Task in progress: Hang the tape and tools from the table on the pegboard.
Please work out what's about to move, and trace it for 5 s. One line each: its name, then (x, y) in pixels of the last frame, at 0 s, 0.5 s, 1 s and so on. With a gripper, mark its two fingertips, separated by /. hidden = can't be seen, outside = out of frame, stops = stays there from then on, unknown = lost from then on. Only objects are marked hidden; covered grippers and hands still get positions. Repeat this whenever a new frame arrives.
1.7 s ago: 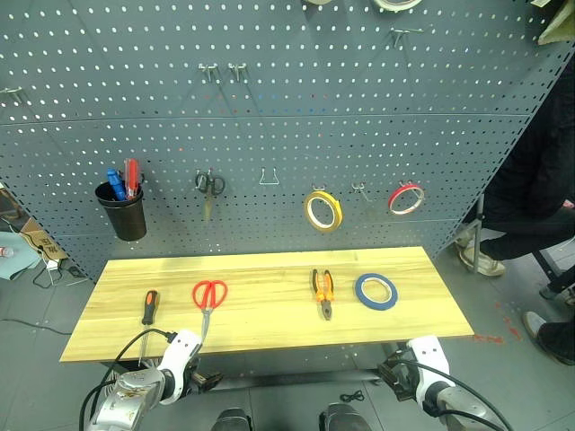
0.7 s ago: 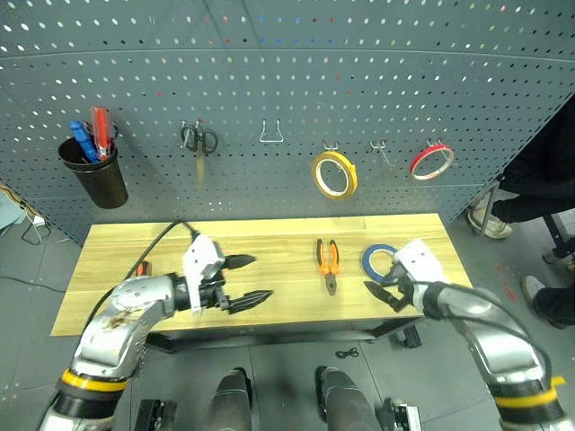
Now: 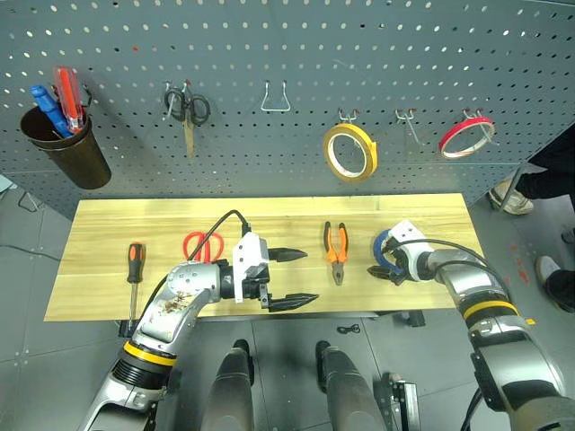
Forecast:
blue tape roll: (396, 251) (397, 251) (421, 229) (444, 174) (429, 144) (409, 146) (413, 146) (425, 147) (424, 145) (423, 143) (428, 143)
orange-handled pliers: (336, 252) (339, 253) (339, 251) (338, 249) (340, 250) (339, 249) (340, 249) (338, 236) (323, 205) (309, 174) (300, 52)
black and orange screwdriver: (135, 285) (137, 282) (137, 281) (135, 283) (137, 281) (136, 280) (135, 278) (138, 275) stops
left gripper: (308, 254)/(320, 295) (307, 248)/(320, 289) (309, 225)/(325, 263) (312, 188)/(331, 219) (308, 170)/(331, 195) (287, 206)/(306, 233) (254, 253)/(271, 284) (239, 252)/(257, 280) (233, 238)/(251, 261) (227, 224)/(245, 242) (215, 154)/(230, 161)
right gripper: (367, 269)/(389, 244) (376, 267)/(390, 251) (396, 248)/(407, 238) (410, 200)/(421, 191) (394, 183)/(418, 163) (361, 232)/(394, 209) (332, 259)/(359, 249) (322, 235)/(348, 229) (311, 211)/(336, 207) (300, 186)/(323, 184) (277, 63)/(310, 55)

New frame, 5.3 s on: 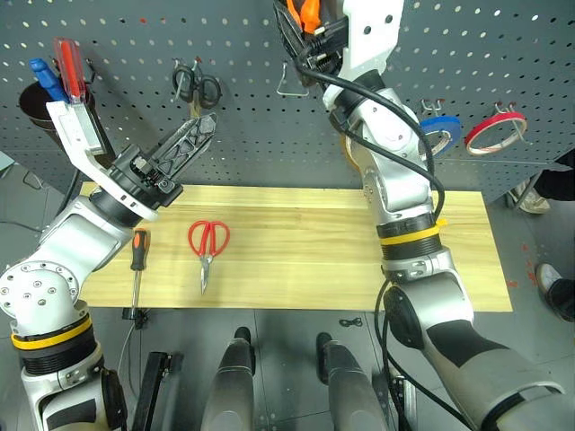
blue tape roll: (428, 143) (435, 145) (437, 146) (443, 145) (435, 146) (431, 144) (428, 143) stops
orange-handled pliers: (308, 11) (296, 38) (303, 55) (306, 57) (306, 58) (295, 59) (289, 59) (291, 59) stops
red-handled scissors: (208, 252) (210, 251) (212, 250) (213, 249) (213, 249) (209, 250) (208, 247) (211, 217) (205, 160) (193, 129) (199, 125)
left gripper: (207, 116)/(217, 116) (206, 127)/(216, 127) (208, 134)/(219, 135) (183, 217)/(213, 223) (180, 268)/(219, 266) (189, 265)/(221, 265) (200, 259)/(214, 260) (201, 237)/(210, 239) (192, 192)/(203, 194) (184, 162)/(195, 163) (170, 184)/(190, 184)
right gripper: (274, 4)/(310, 4) (274, 50)/(315, 36) (274, 81)/(324, 49) (286, 154)/(315, 112) (292, 242)/(305, 202) (291, 252)/(301, 210) (289, 251)/(299, 208) (294, 225)/(309, 179) (300, 163)/(325, 111) (302, 127)/(331, 77) (285, 167)/(309, 118)

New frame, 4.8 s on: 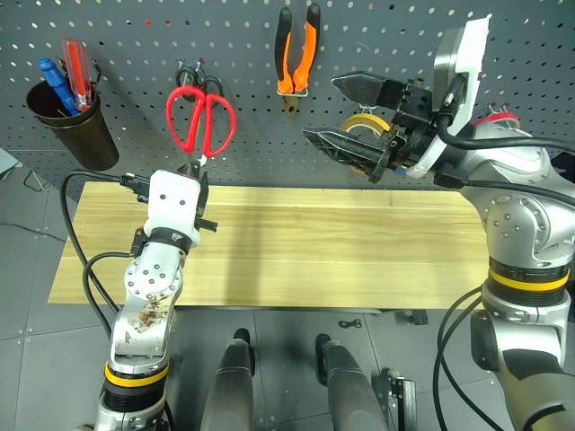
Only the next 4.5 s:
orange-handled pliers: (296, 59) (293, 60) (293, 60) (292, 60) (295, 59) (305, 59) (311, 60) (309, 61) (310, 63) (314, 72)
red-handled scissors: (199, 133) (199, 114) (200, 108) (197, 107) (199, 106) (208, 103) (214, 101) (213, 102) (215, 104) (223, 109)
black and orange screwdriver: (140, 269) (140, 269) (139, 269) (135, 268) (153, 242) hidden hidden hidden (78, 79) (97, 86)
left gripper: (189, 163)/(200, 163) (142, 215)/(173, 215) (125, 241)/(155, 241) (130, 250)/(143, 250) (148, 226)/(163, 226) outside outside outside (57, 37)/(98, 33) (209, 165)/(242, 187)
right gripper: (302, 131)/(331, 81) (259, 221)/(277, 174) (219, 236)/(234, 189) (213, 221)/(231, 176) (243, 200)/(263, 159) (248, 95)/(277, 67) (247, 22)/(285, 0) (251, 27)/(291, 2) (263, 64)/(300, 35) (288, 218)/(314, 181)

